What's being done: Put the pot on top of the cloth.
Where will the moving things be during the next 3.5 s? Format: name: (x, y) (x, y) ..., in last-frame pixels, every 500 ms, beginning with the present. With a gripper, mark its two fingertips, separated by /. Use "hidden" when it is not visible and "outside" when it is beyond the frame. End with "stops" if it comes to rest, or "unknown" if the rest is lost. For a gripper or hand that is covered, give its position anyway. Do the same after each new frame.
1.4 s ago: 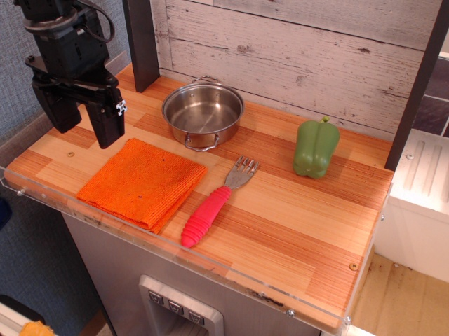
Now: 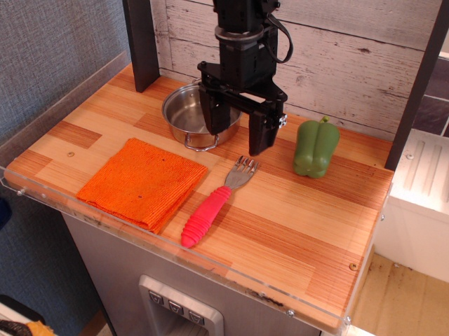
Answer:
small steel pot: (203, 115) (203, 115) (203, 115) (199, 112) (192, 102) (157, 129) (122, 157) (108, 168)
black robot gripper: (218, 131)/(260, 151) (217, 130)/(257, 150) (217, 129)/(253, 149) (221, 124)/(236, 132) (207, 92)/(217, 98) (173, 123)/(186, 129) (139, 154)/(154, 160) (115, 145)/(147, 160)

